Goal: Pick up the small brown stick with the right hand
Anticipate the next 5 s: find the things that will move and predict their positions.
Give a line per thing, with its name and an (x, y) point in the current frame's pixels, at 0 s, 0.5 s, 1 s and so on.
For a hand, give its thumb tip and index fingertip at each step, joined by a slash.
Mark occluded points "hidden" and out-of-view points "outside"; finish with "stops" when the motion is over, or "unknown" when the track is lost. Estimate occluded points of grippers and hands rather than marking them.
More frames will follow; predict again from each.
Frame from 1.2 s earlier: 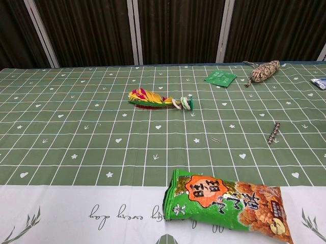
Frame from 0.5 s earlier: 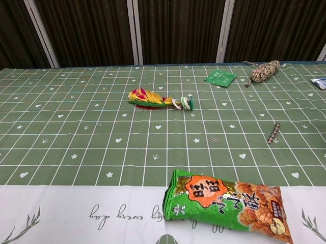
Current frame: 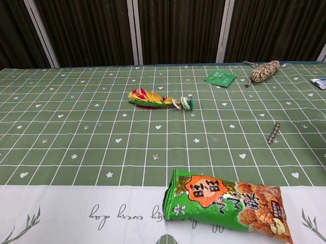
small brown patterned stick: (274, 133) (274, 133) (274, 133) (274, 133) (271, 133) (269, 131) (266, 131) stops
right robot hand: outside (306, 140)/(294, 85) (286, 141)/(277, 93) (277, 142)/(270, 97) (268, 139)/(262, 95) (264, 138)/(256, 96) (260, 134)/(254, 100) (263, 132)/(258, 114) (259, 137)/(254, 122) (256, 138)/(253, 126) (256, 137)/(253, 129)

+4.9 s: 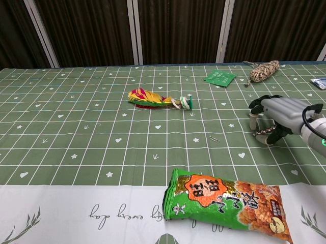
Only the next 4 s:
small brown patterned stick: (266, 131) (266, 131) (266, 131) (264, 127) (253, 119) (242, 113) (236, 111) (225, 118) (218, 123)
right robot hand: (256, 137)/(253, 129) (255, 137)/(252, 132) (254, 137)/(252, 132) (252, 131)/(251, 127) (247, 118)/(246, 114) (240, 105)/(241, 102) (234, 103)/(235, 99) (224, 109)/(225, 105) (217, 114)/(218, 110)

